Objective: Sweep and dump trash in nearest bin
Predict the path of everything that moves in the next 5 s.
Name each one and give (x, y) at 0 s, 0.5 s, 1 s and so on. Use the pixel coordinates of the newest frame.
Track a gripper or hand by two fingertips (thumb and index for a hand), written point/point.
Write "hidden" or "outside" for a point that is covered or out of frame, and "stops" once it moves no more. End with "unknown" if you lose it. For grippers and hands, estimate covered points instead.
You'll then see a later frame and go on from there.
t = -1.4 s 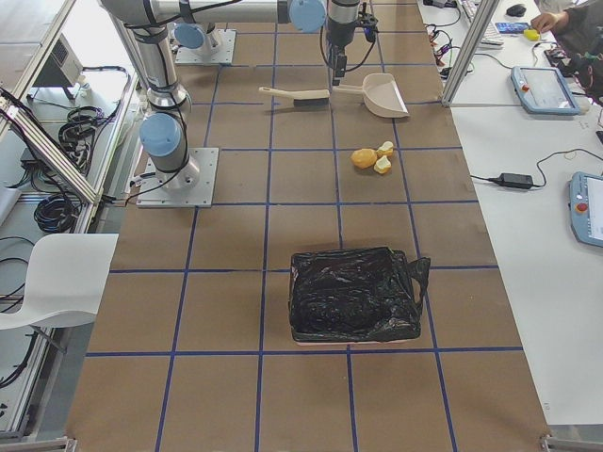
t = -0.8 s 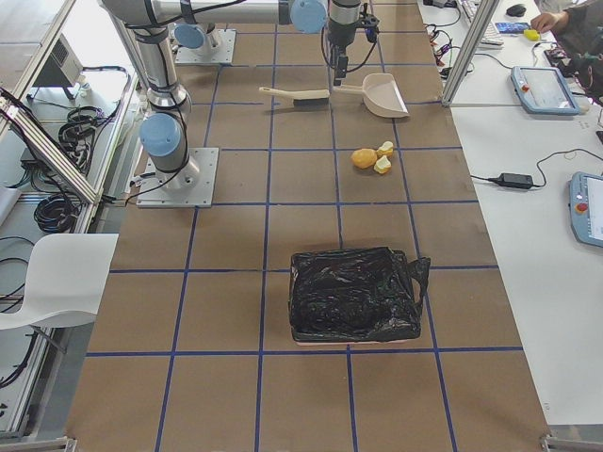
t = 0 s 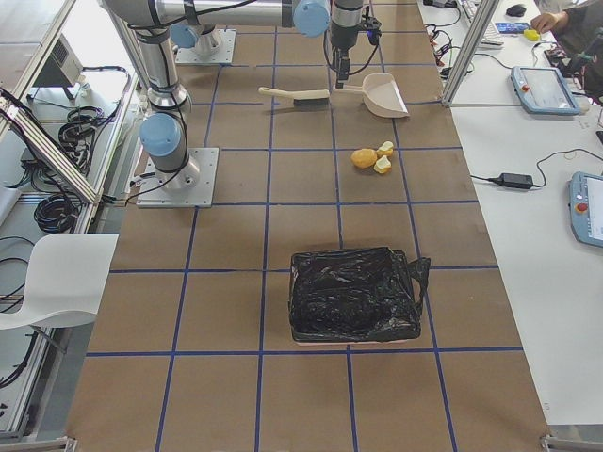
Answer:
beige hand brush with black bristles: (298, 96) (298, 96) (298, 96) (298, 96) (298, 96) (298, 96) (298, 97) (299, 95) (302, 84) hidden hidden
robot's left gripper: (303, 5)/(302, 17) (286, 37)/(287, 52) (278, 69)/(276, 84) (275, 83)/(272, 98) (272, 86)/(269, 100) (272, 88)/(269, 100) (271, 91)/(269, 99) (271, 93)/(270, 97) (272, 84)/(271, 89) (280, 61)/(280, 65) (308, 18)/(308, 21)

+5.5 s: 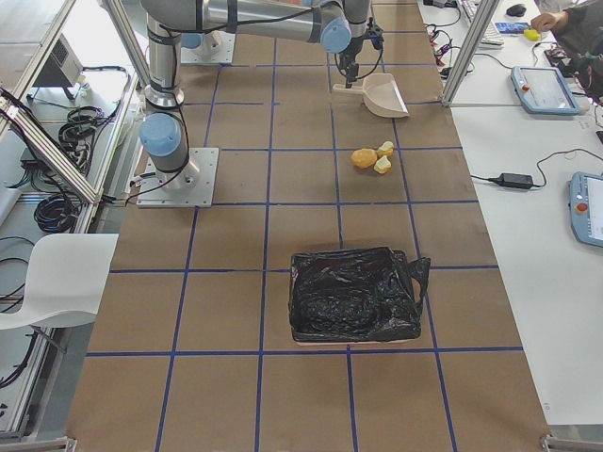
beige dustpan: (380, 95) (380, 95) (380, 95) (380, 95) (380, 95) (380, 95) (380, 95) (381, 96) (385, 98) (393, 104) (401, 110)
human hand: (537, 25)/(531, 24) (548, 22)/(546, 23) (559, 19)/(561, 21) (570, 16)/(575, 19) (574, 20)/(579, 24) (577, 24)/(582, 29) (580, 28)/(585, 34) (581, 29)/(586, 34) (579, 31)/(582, 36) (574, 36)/(574, 42) (569, 42)/(565, 47)
robot's right gripper: (342, 72)/(348, 89) (338, 68)/(343, 84) (342, 82)/(346, 97) (340, 83)/(343, 98) (339, 83)/(342, 97) (339, 85)/(342, 98) (340, 89)/(342, 97) (340, 91)/(342, 96) (345, 90)/(346, 96) (354, 91)/(357, 97) (358, 111)/(363, 118)

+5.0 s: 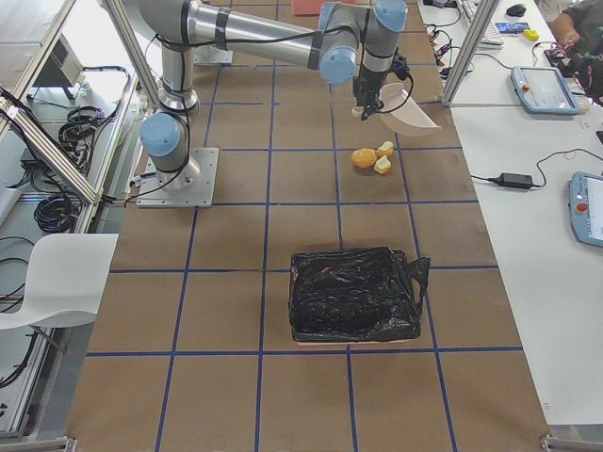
beige hand brush with black bristles: hidden hidden hidden hidden (358, 13) (364, 48) (367, 82) (362, 100) (357, 119) (355, 132) (361, 134)
beige dustpan: (401, 110) (402, 140) (395, 167) (386, 178) (377, 190) (377, 193) (379, 192) (380, 190) (381, 188) stops
robot's left gripper: outside outside outside outside (319, 4)/(318, 7) (329, 38)/(326, 42) (342, 80)/(339, 85) (338, 105)/(339, 110) (324, 128)/(325, 134) (325, 134)/(326, 139) (331, 141)/(334, 146)
robot's right gripper: (359, 113)/(364, 120) (362, 153)/(369, 160) (361, 191)/(371, 196) (366, 219)/(377, 222) (372, 231)/(382, 233) (378, 229)/(388, 230) (378, 229)/(388, 229) (379, 226)/(389, 226) (378, 225)/(388, 225) (379, 223)/(389, 224) (379, 219)/(389, 220)

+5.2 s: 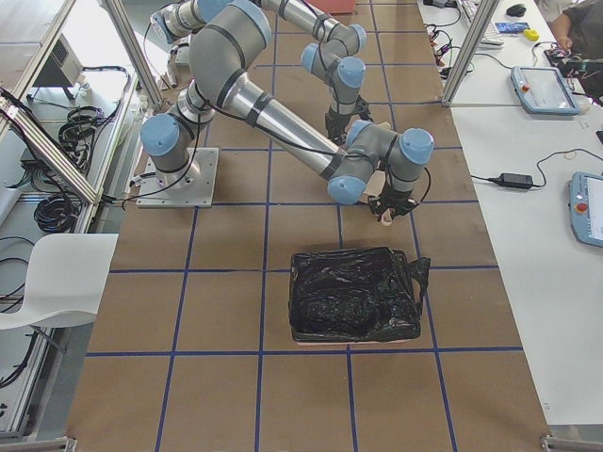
robot's left gripper: (330, 143)/(333, 148) (326, 152)/(328, 157) (324, 157)/(324, 163) (325, 156)/(323, 162) (323, 152)/(321, 158) (320, 140)/(319, 146) (318, 139)/(321, 145) (318, 152)/(320, 157) (319, 161)/(320, 166) (317, 166)/(316, 170) (316, 161)/(315, 166)

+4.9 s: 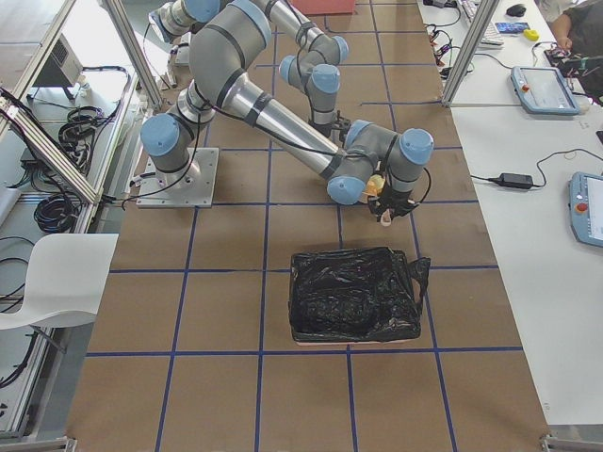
beige hand brush with black bristles: hidden hidden hidden (321, 106) (310, 101) (299, 96) stops
beige dustpan: (383, 184) (383, 184) (383, 184) (386, 191) (392, 205) (399, 219) (388, 244) (362, 271) (342, 291) (338, 303) (336, 309)
orange potato-shaped lump: (369, 184) (370, 183) (370, 183) (370, 183) hidden hidden (354, 236) (336, 250) (317, 264) hidden hidden
pale yellow food chunk: hidden hidden hidden hidden hidden (408, 231) (396, 256) (370, 288) (350, 307) (346, 314) (346, 318)
golden bread piece: (379, 182) (379, 181) (380, 179) (382, 186) (387, 200) (392, 214) (382, 237) (356, 264) (336, 284) (332, 295) (330, 300)
robot's left gripper: (316, 163)/(315, 168) (317, 151)/(316, 156) (309, 118)/(309, 123) (271, 90)/(271, 94) (267, 89)/(267, 93) (267, 90)/(267, 94) (267, 91)/(267, 95) (267, 91)/(266, 96) (267, 91)/(266, 97) (267, 89)/(267, 98) (277, 79)/(278, 93)
robot's right gripper: (379, 220)/(389, 221) (379, 220)/(389, 221) (379, 220)/(388, 221) (377, 220)/(387, 222) (376, 217)/(387, 221) (362, 246)/(373, 252) (334, 280)/(344, 289) (298, 312)/(308, 323) (274, 330)/(284, 341) (277, 340)/(287, 351) (289, 341)/(301, 350)

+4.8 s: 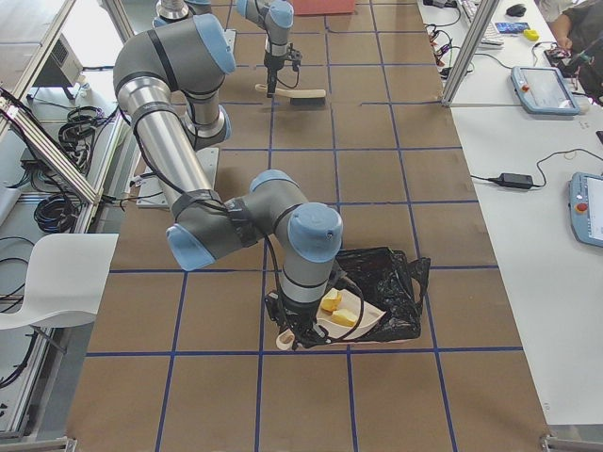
beige dustpan: (335, 309) (337, 310) (340, 311) (352, 306) (365, 299) (389, 265) (411, 228) (431, 186) (432, 156) (424, 132) (417, 112)
pale yellow food chunk: (344, 317) (349, 318) (353, 318) hidden hidden hidden (365, 308) stops
golden bread piece: (330, 300) hidden hidden hidden hidden hidden (346, 325) stops
human hand: (570, 45)/(566, 51) (570, 45)/(566, 51) (570, 45)/(566, 51) (570, 45)/(566, 51) (570, 45)/(566, 51) (571, 41)/(566, 47) (573, 36)/(569, 42) (575, 28)/(577, 33) (576, 25)/(580, 30) stops
robot's left gripper: (269, 86)/(269, 98) (290, 64)/(292, 77) (310, 16)/(310, 28) outside/(315, 12) outside/(320, 9) stops
robot's right gripper: (283, 338)/(294, 348) (292, 344)/(304, 353) (302, 344)/(316, 351) (318, 338)/(333, 344) (334, 326)/(349, 332) (342, 299)/(358, 305) (367, 249)/(380, 254) (387, 205)/(398, 211) (388, 167)/(397, 173) (384, 134)/(390, 140) (371, 108)/(375, 114)

